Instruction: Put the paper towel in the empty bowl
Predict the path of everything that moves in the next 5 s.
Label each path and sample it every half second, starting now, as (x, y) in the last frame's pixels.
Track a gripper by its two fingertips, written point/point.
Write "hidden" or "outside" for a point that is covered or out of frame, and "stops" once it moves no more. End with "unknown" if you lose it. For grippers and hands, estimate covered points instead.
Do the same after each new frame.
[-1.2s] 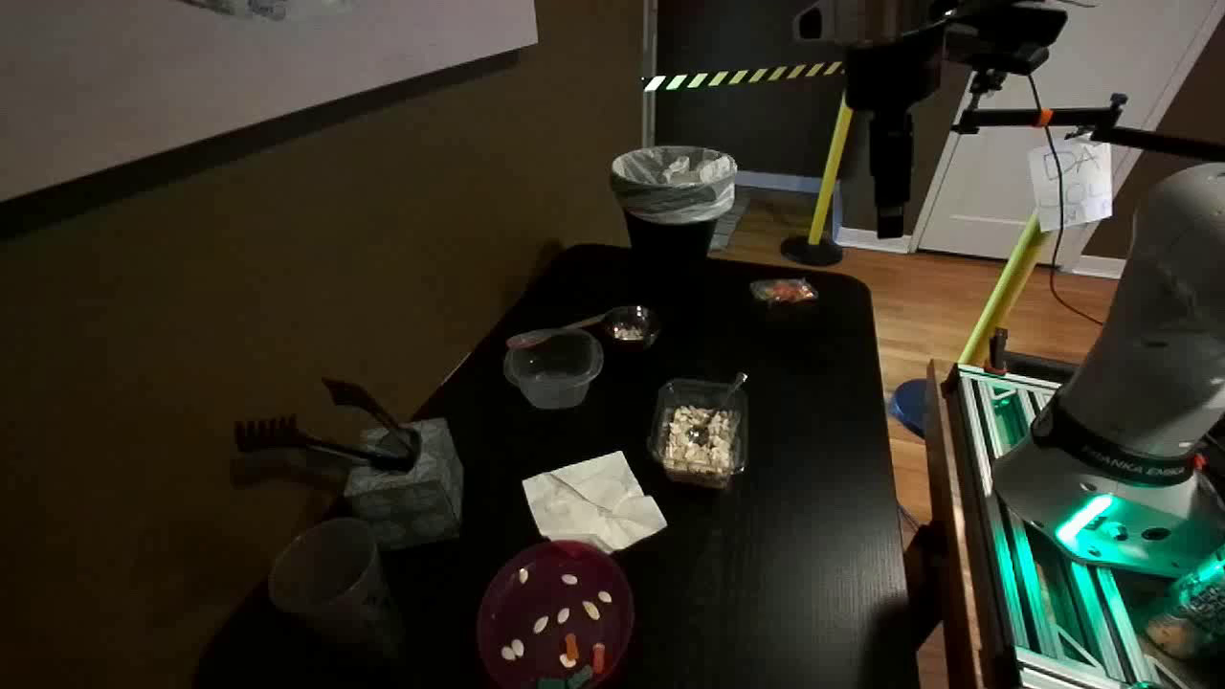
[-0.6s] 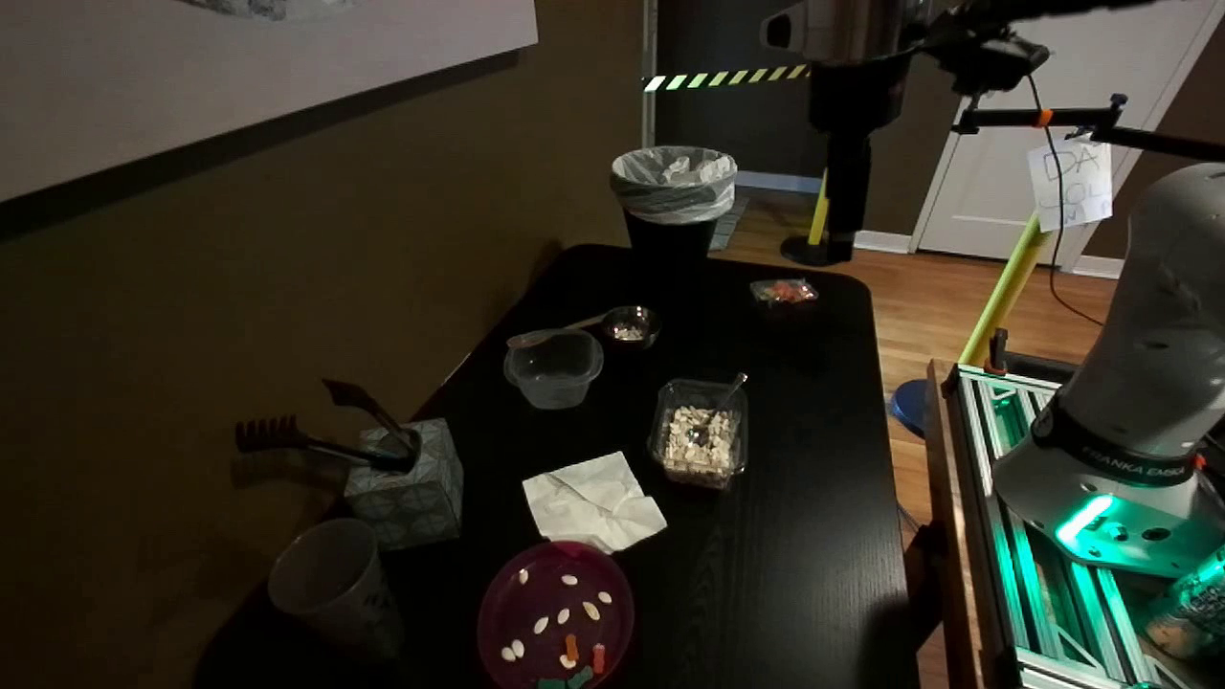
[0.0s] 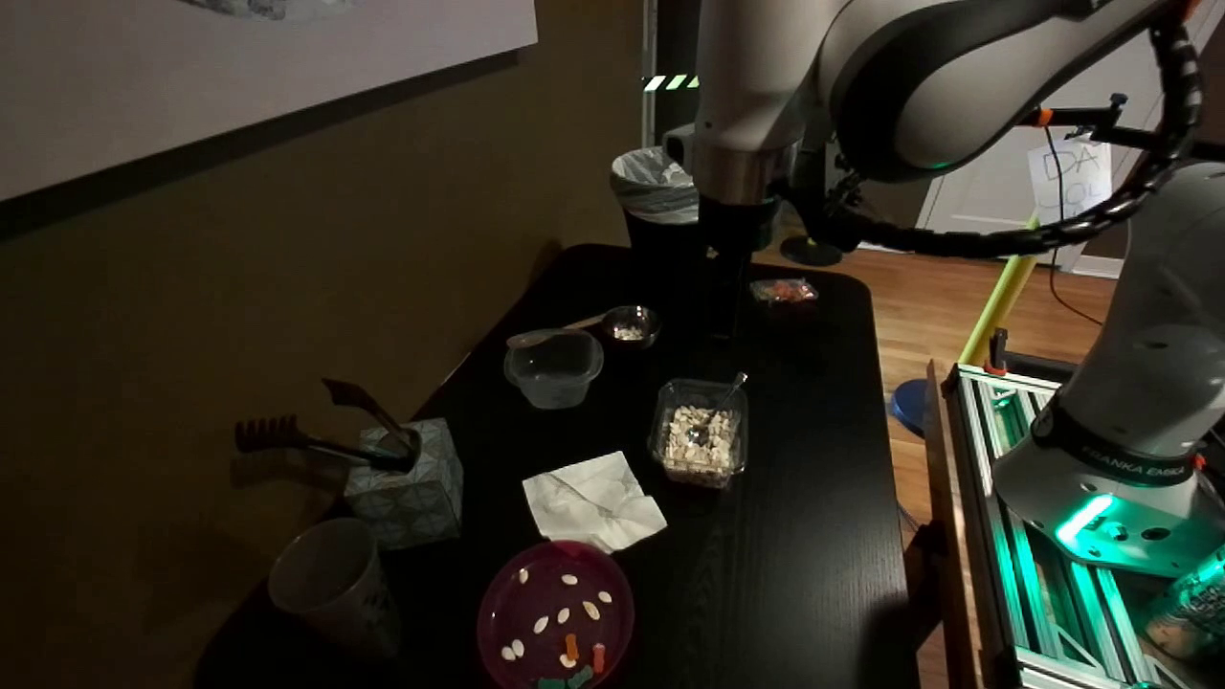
gripper: (730, 293)/(720, 344) (724, 293)/(713, 343) (693, 306)/(673, 354) (674, 371)/(654, 421) (662, 373)/(639, 421) (637, 421)/(610, 466) (630, 435)/(603, 481) (614, 445)/(588, 490) (603, 451)/(575, 493) (602, 474)/(579, 515) (584, 489)/(575, 505)

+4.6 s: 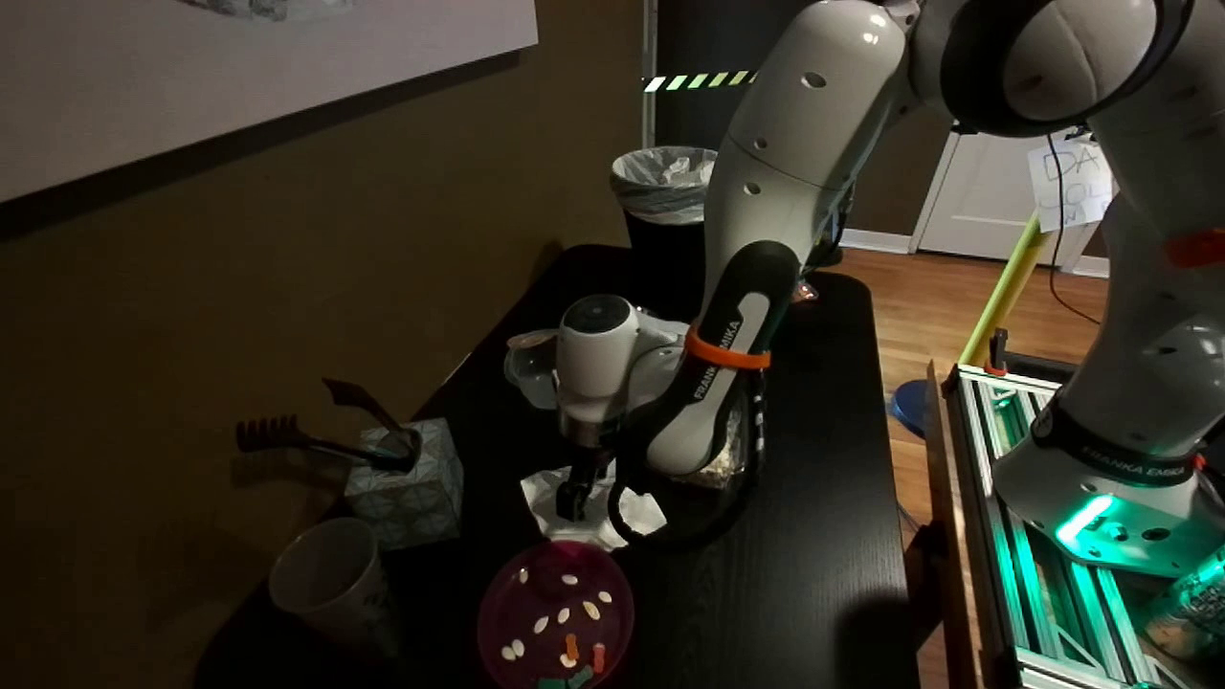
white paper towel: (591, 507) (585, 496) (575, 478) (566, 446) (564, 402) (562, 339) (561, 276) (562, 267) (566, 275) (546, 307) (542, 347)
gripper: (598, 478)/(577, 515) (581, 491)/(576, 501) (571, 479)/(570, 481) (556, 433)/(554, 435) (543, 405)/(541, 407) (555, 291)/(553, 291) (558, 277)/(556, 277) (561, 258)/(559, 257) (567, 267)/(565, 267) (541, 299)/(539, 299) (539, 328)/(537, 328)

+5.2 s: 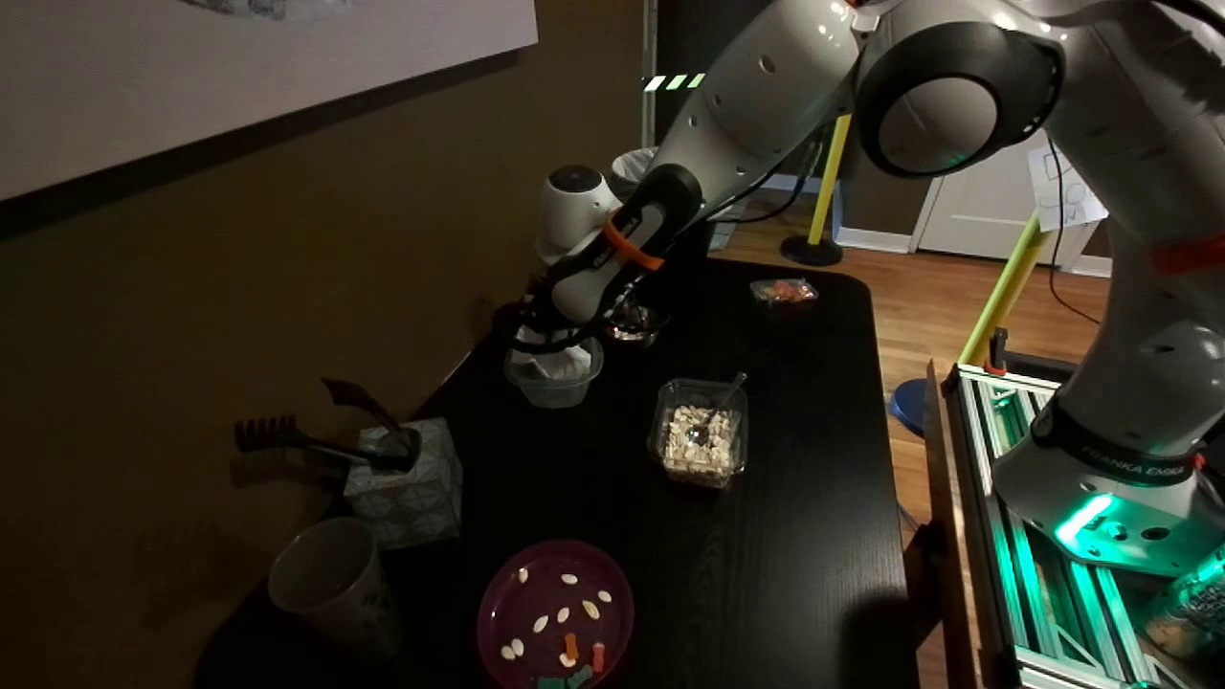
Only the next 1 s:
white paper towel: (549, 360) (561, 381) (570, 383)
gripper: (552, 339)/(550, 340) (565, 371)/(563, 372) (578, 371)/(568, 376)

